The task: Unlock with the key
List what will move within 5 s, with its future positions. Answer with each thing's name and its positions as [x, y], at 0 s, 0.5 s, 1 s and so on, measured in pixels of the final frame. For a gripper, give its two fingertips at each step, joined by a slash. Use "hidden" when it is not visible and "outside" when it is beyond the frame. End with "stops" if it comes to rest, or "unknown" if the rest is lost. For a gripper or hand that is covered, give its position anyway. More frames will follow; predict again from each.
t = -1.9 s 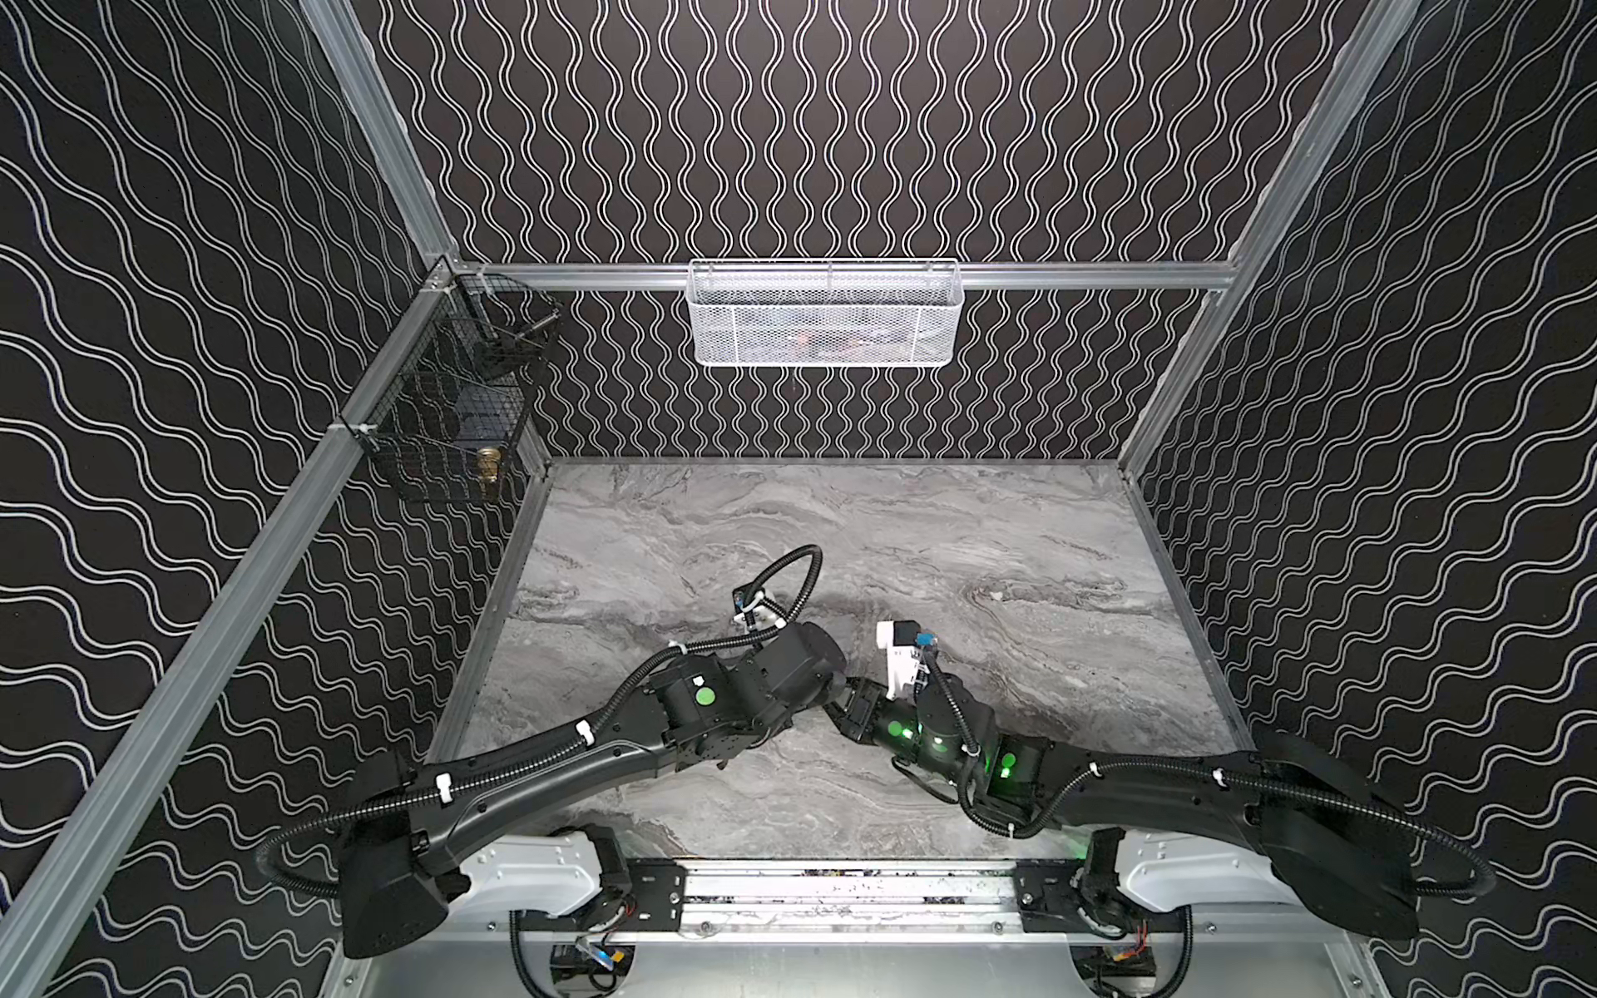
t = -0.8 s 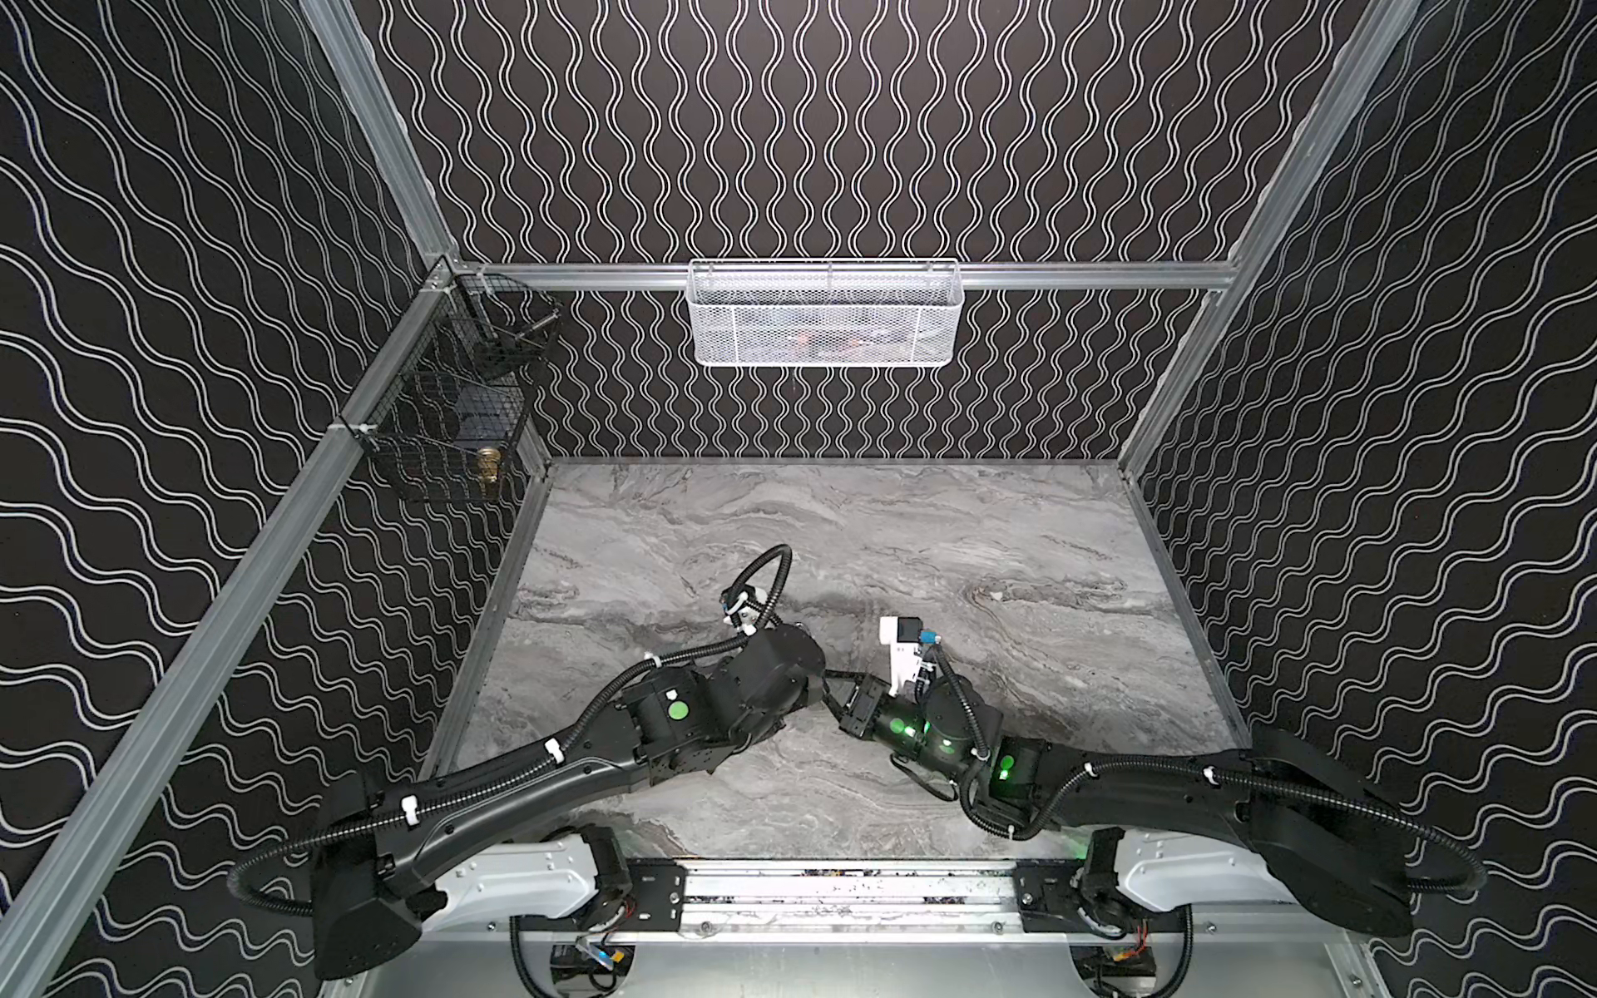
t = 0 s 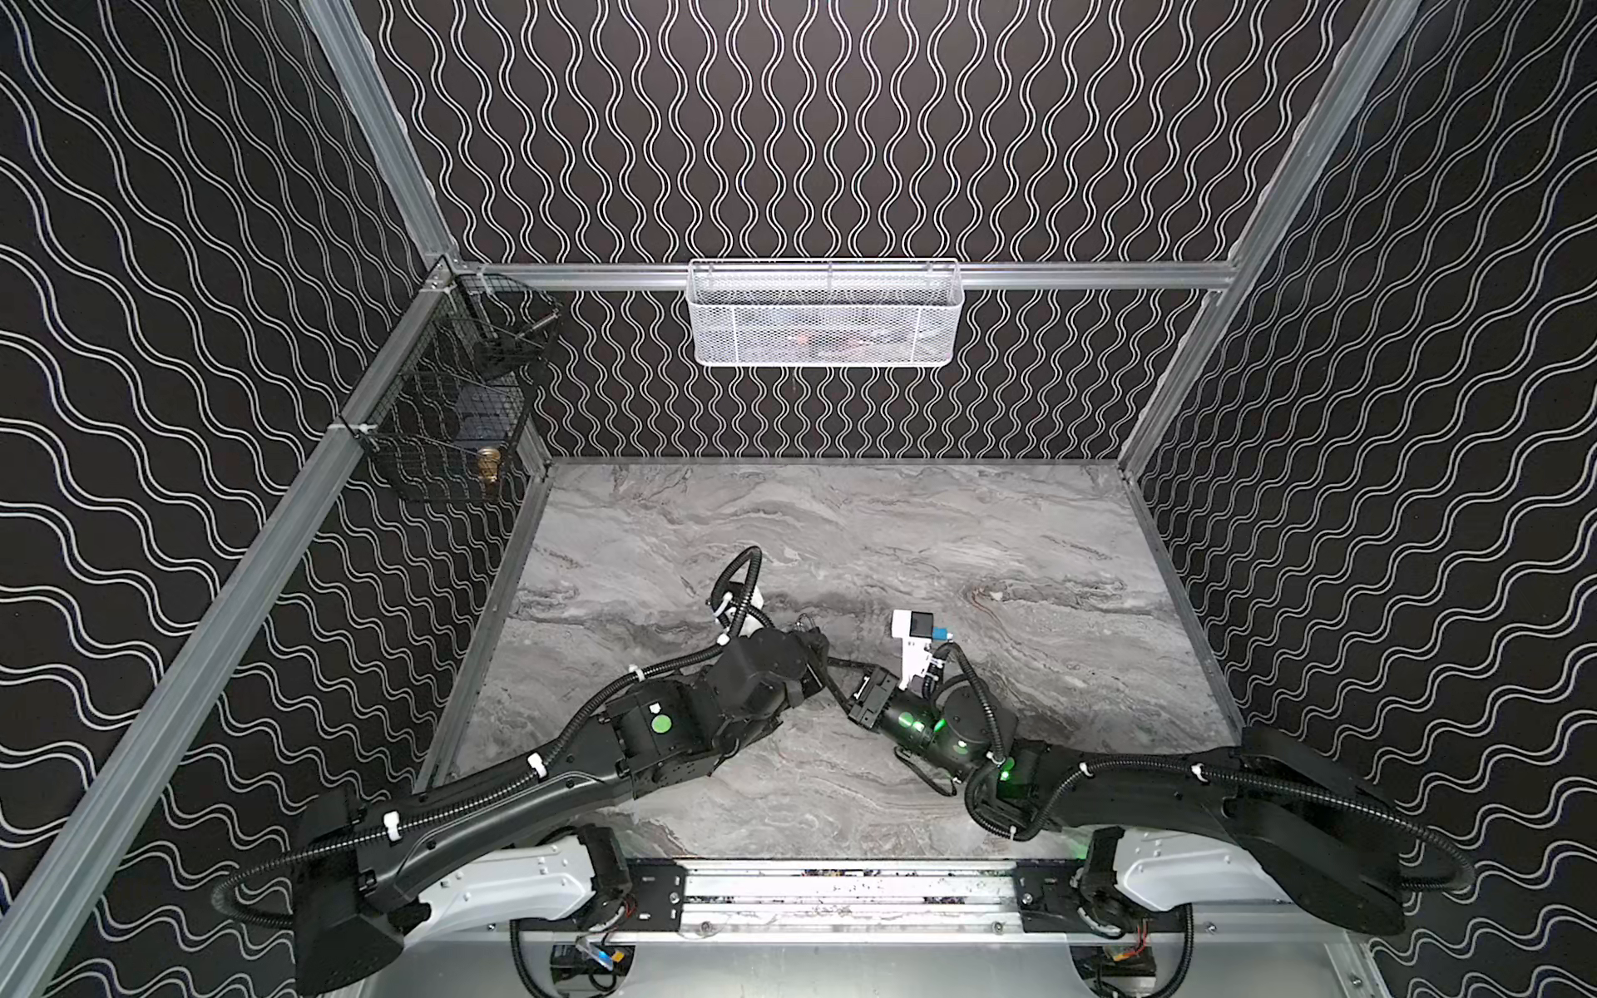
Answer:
robot's left gripper: [811, 654]/[827, 644] [814, 646]/[829, 635] [802, 646]/[820, 637] [786, 636]/[805, 630] [755, 672]/[775, 676] [777, 673]/[795, 682] [780, 671]/[798, 681] [780, 670]/[799, 681] [778, 671]/[797, 681] [780, 669]/[798, 679] [807, 660]/[826, 669]
robot's right gripper: [815, 661]/[816, 662] [816, 652]/[817, 652] [806, 659]/[810, 659] [813, 671]/[826, 669] [840, 654]/[870, 654] [815, 639]/[854, 632] [796, 634]/[838, 623] [795, 636]/[838, 622] [807, 639]/[850, 624] [823, 646]/[867, 632] [880, 641]/[926, 636]

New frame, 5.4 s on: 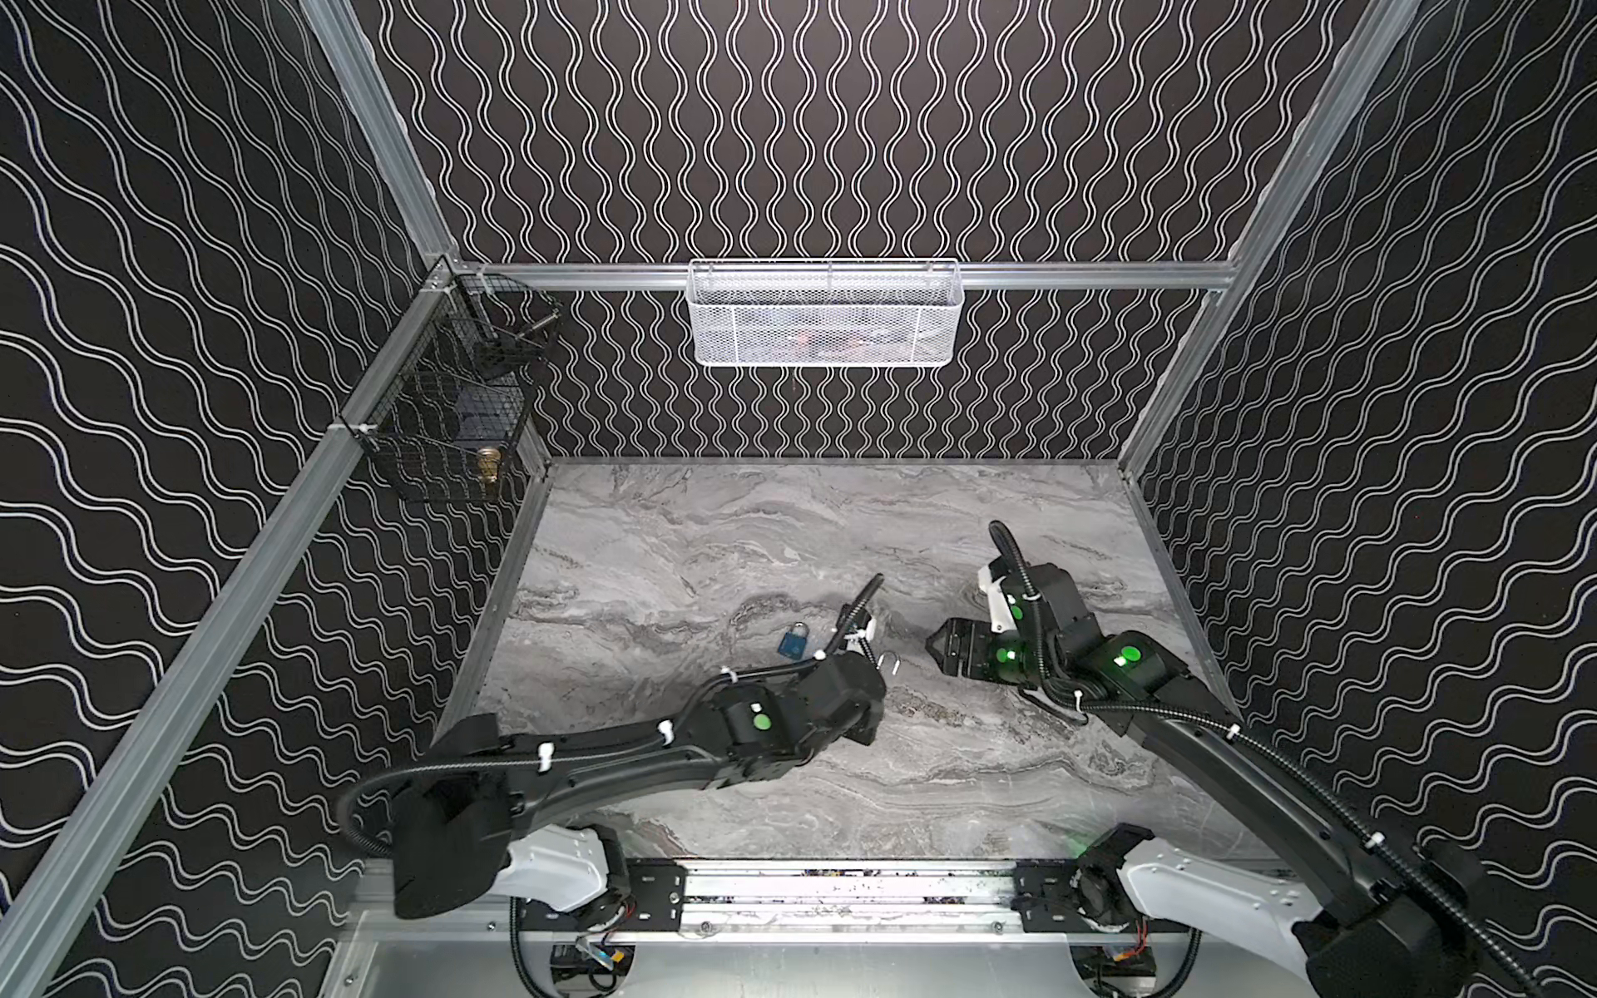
robot's left gripper: [858, 677]/[878, 684] [896, 710]/[915, 714] [909, 716]/[928, 720] [911, 712]/[935, 716] [904, 718]/[942, 724] [903, 720]/[938, 725] [895, 729]/[942, 736] [902, 725]/[933, 728] [892, 720]/[936, 724] [843, 671]/[893, 674] [695, 659]/[763, 652]
robot's right gripper: [926, 644]/[974, 650] [948, 670]/[994, 683] [964, 673]/[1008, 692] [972, 671]/[1015, 691] [970, 672]/[1011, 693] [969, 675]/[1008, 695] [967, 680]/[1006, 700] [958, 685]/[990, 701] [960, 682]/[991, 699] [953, 669]/[988, 683] [842, 682]/[884, 681]

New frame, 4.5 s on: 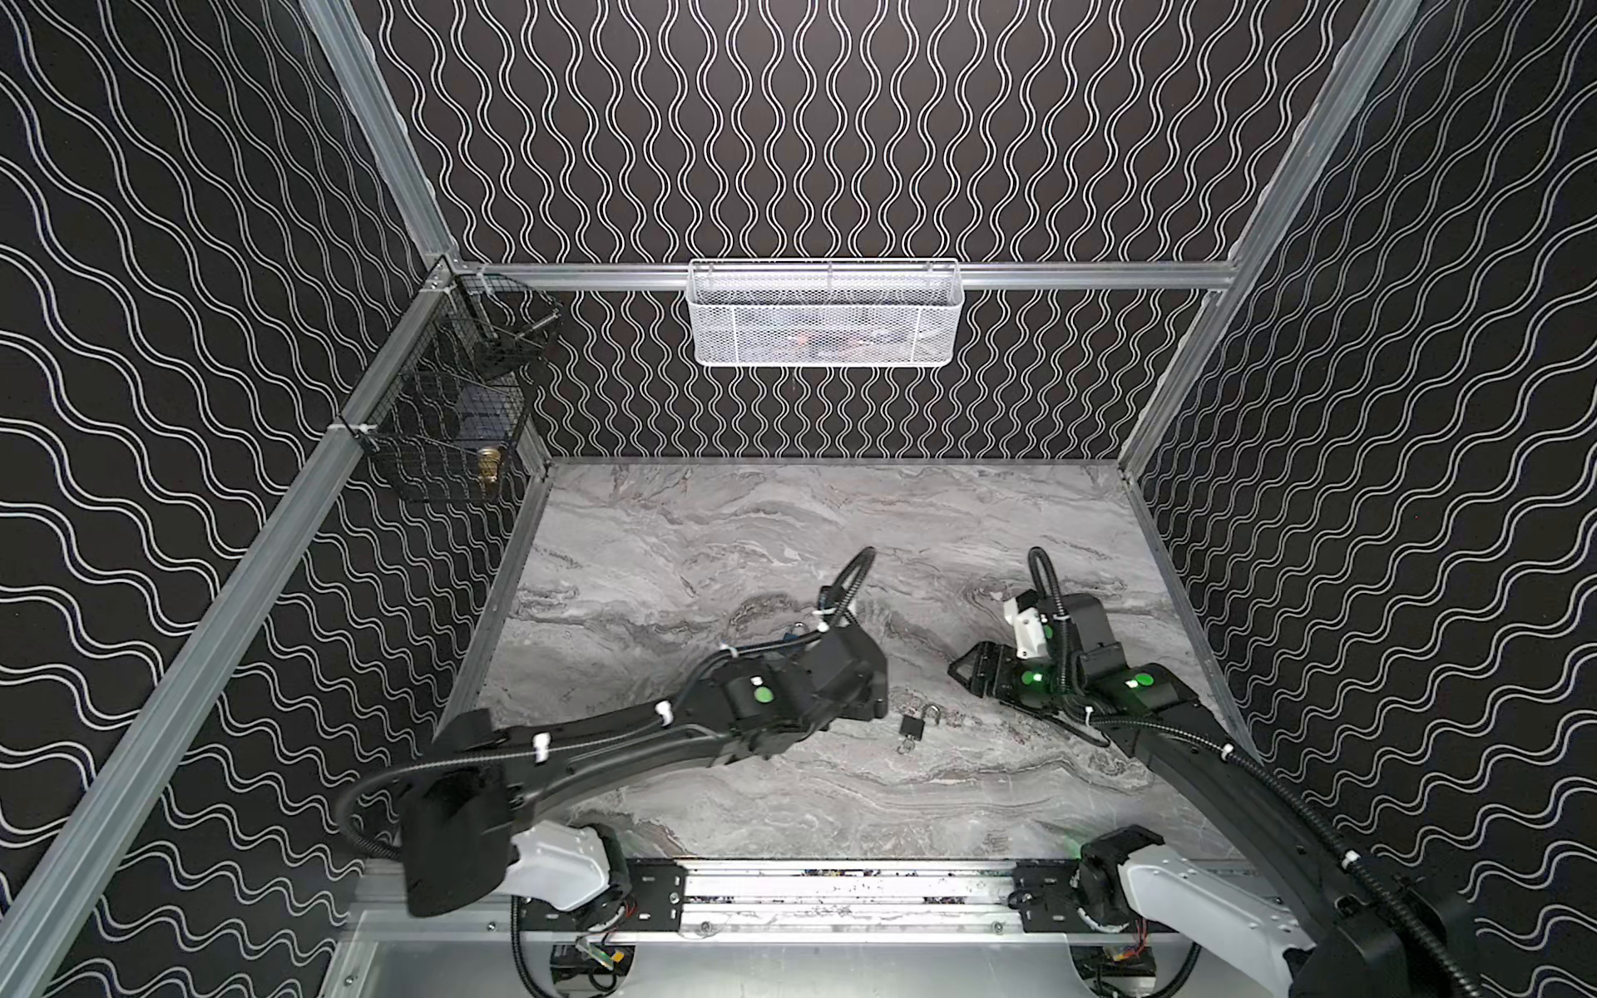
robot's left gripper: [833, 668]/[885, 671] [688, 659]/[756, 652] [634, 671]/[701, 651] [635, 683]/[696, 657] [631, 684]/[692, 656] [633, 686]/[693, 656] [643, 676]/[700, 643] [674, 659]/[722, 623] [711, 655]/[743, 611] [754, 662]/[781, 617] [766, 659]/[786, 609]
robot's right gripper: [949, 670]/[985, 682] [832, 681]/[874, 679] [747, 673]/[779, 667] [730, 682]/[755, 673] [730, 684]/[747, 676] [735, 682]/[739, 680] [748, 666]/[749, 666] [773, 648]/[773, 647] [800, 652]/[800, 652] [780, 649]/[781, 648] [762, 635]/[762, 635]

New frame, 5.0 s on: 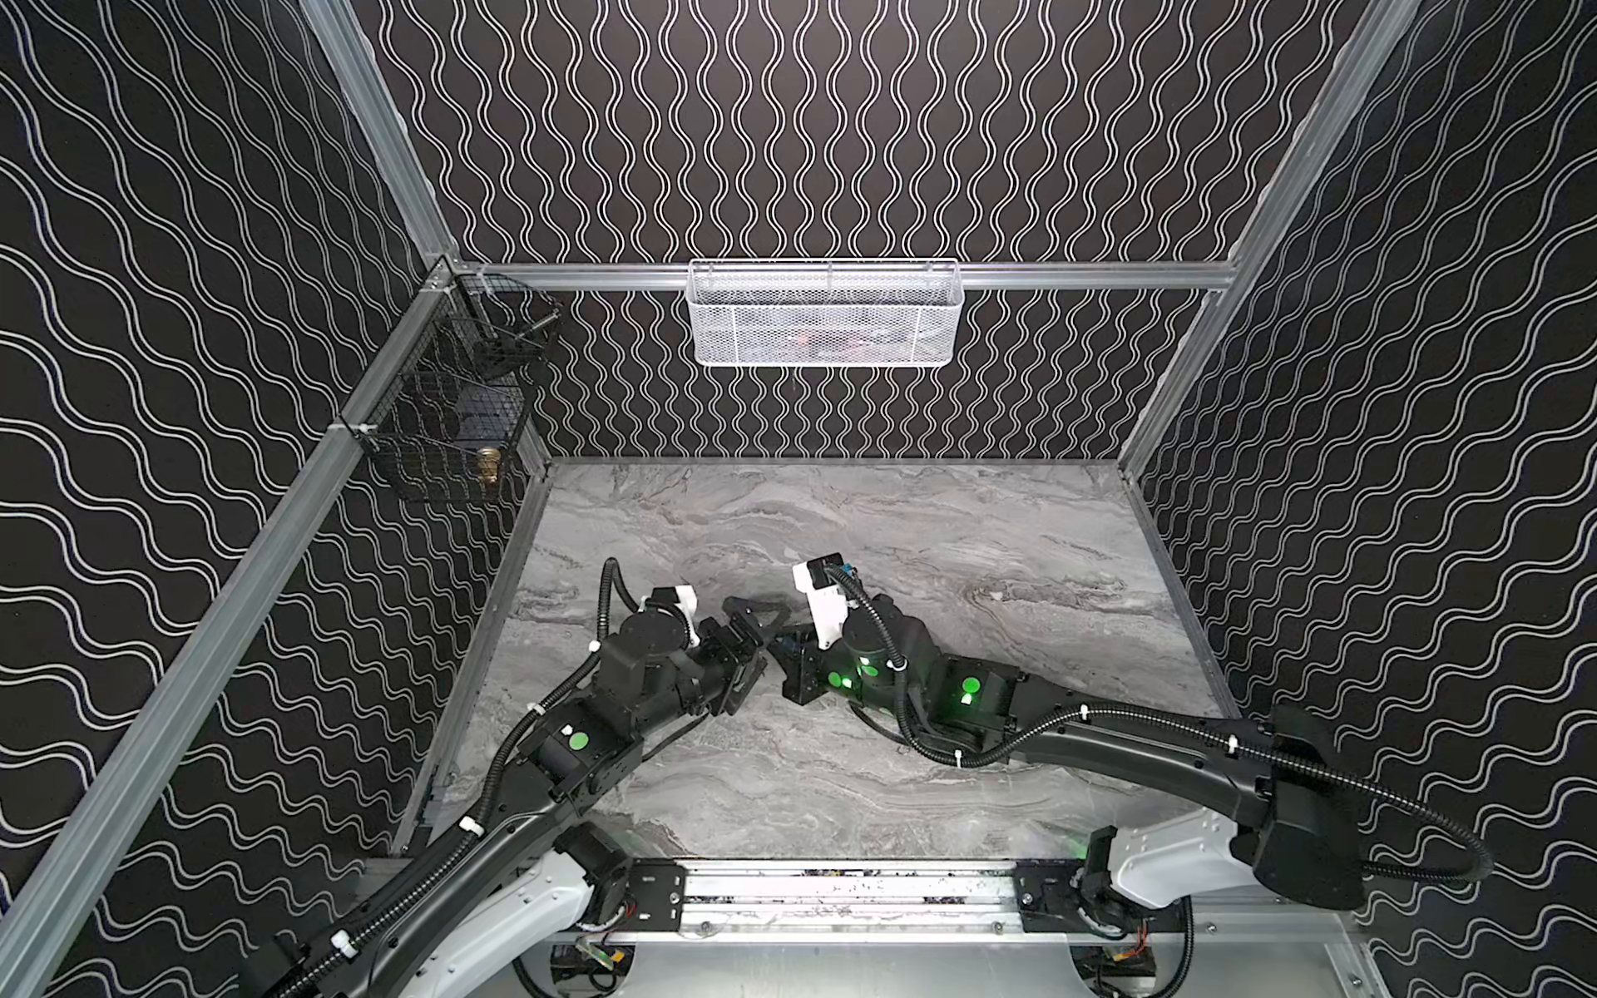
robot's left gripper: [766, 659]/[786, 610] [762, 653]/[776, 601] [755, 643]/[764, 605] [757, 638]/[761, 619] [757, 632]/[759, 628] [759, 631]/[759, 630] [761, 619]/[761, 619] [783, 616]/[783, 616] stops
robot's right gripper: [763, 635]/[764, 635] [753, 650]/[754, 650] [763, 662]/[763, 662] [766, 660]/[766, 660] [771, 658]/[771, 657] [771, 658]/[775, 655] [773, 659]/[795, 645] [792, 654]/[803, 645] [781, 656]/[786, 650] stops

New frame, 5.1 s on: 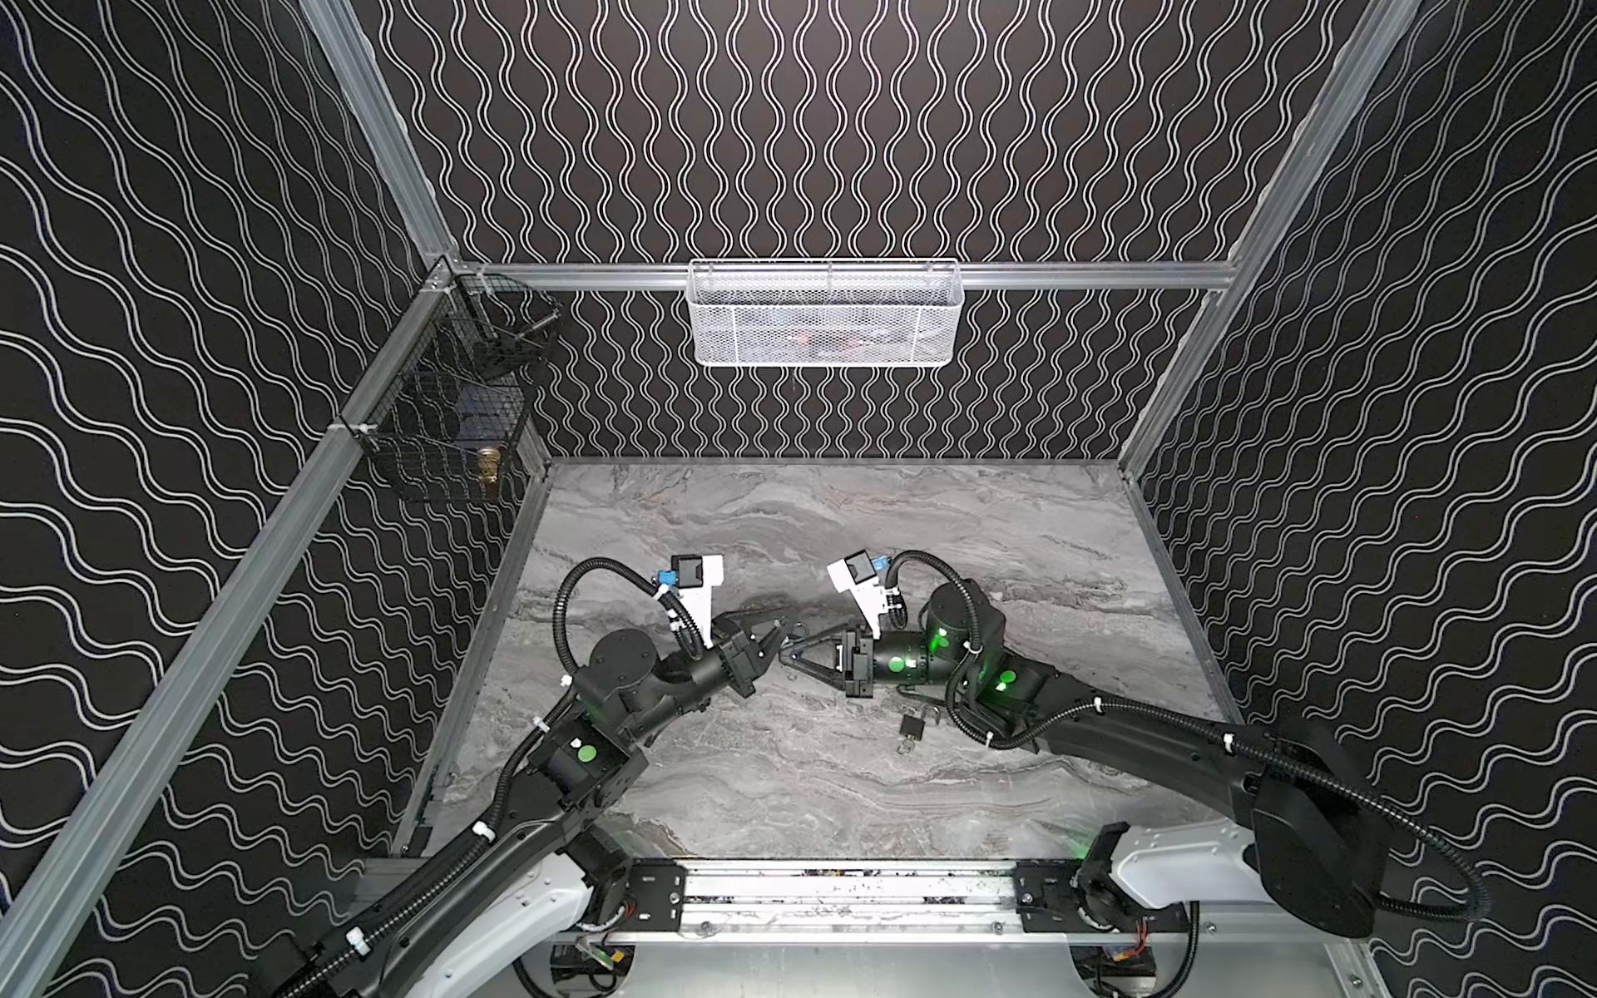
small silver key: [781, 649] [793, 653] [833, 669] [869, 676] [880, 683] [877, 691] [871, 695] stops
robot's left gripper: [795, 612]/[796, 612] [782, 597]/[801, 604] [760, 589]/[798, 589] [758, 612]/[805, 613] [772, 626]/[816, 631] [777, 640]/[820, 643] [780, 652]/[819, 653] [789, 656]/[824, 656] stops
robot's right gripper: [781, 654]/[782, 653] [791, 653]/[792, 652] [837, 681]/[838, 680] [875, 701]/[876, 701] [883, 703]/[885, 703] [879, 709]/[880, 709] stops

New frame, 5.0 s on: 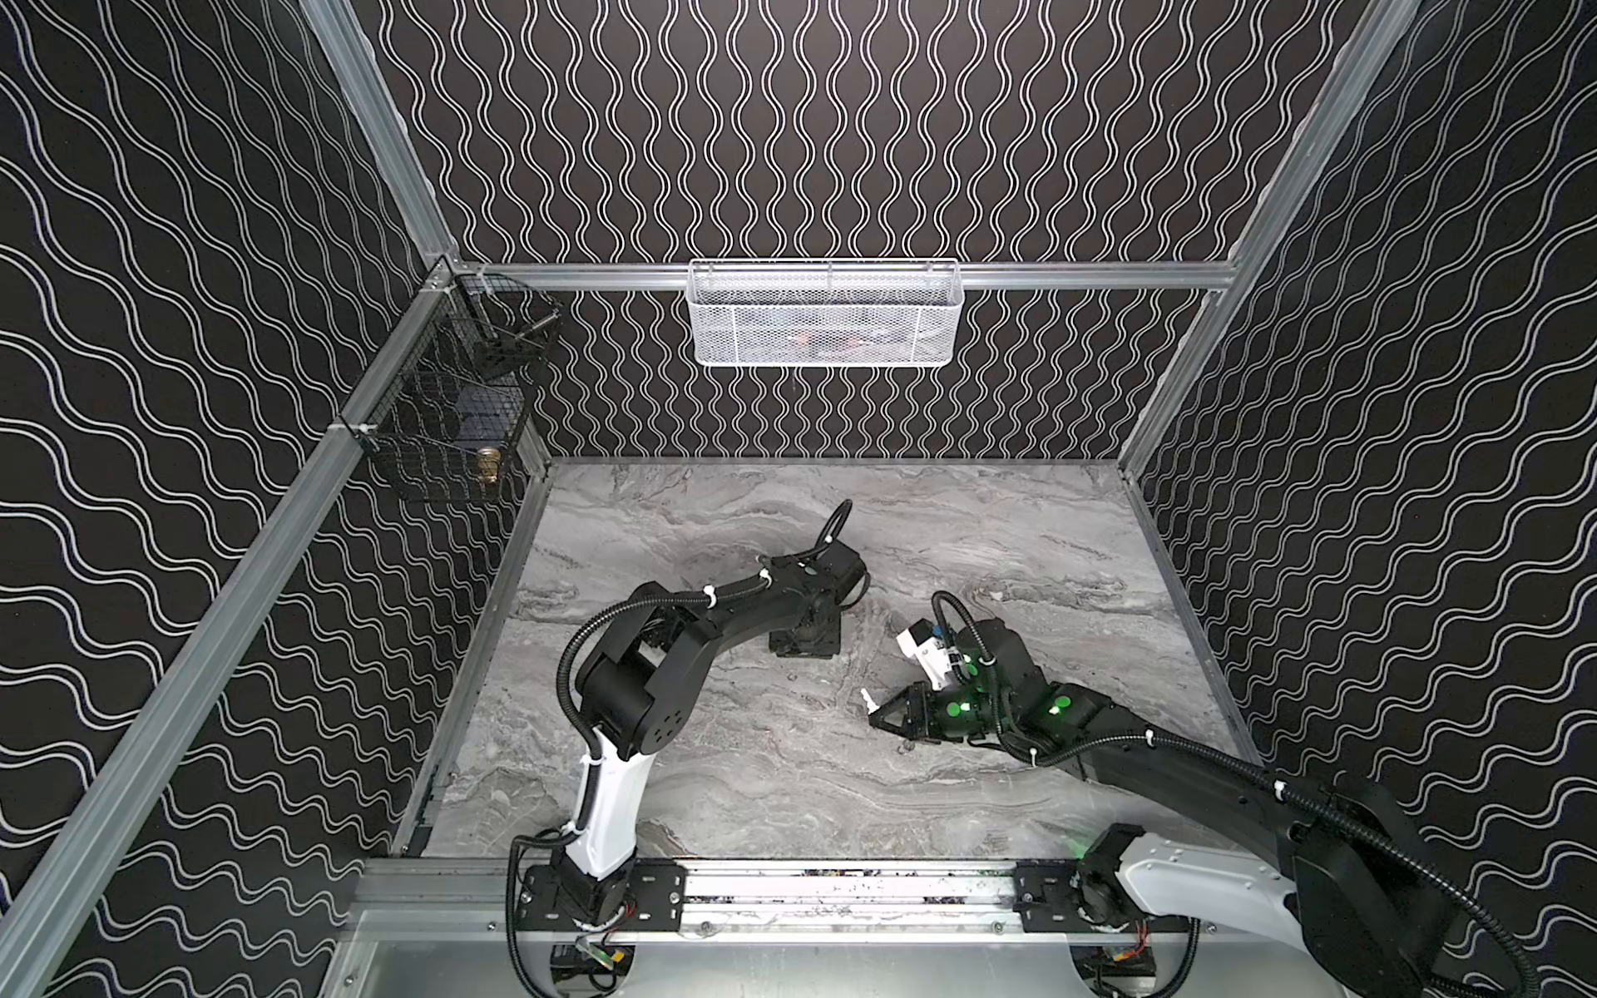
small silver key: [868, 701] [868, 696] [850, 699] [816, 694] [808, 689] hidden hidden hidden hidden hidden hidden
robot's right gripper: [871, 719]/[872, 719] [870, 714]/[871, 714] [852, 732]/[853, 732] [816, 713]/[817, 713] [802, 698]/[804, 699] [802, 692]/[803, 692] stops

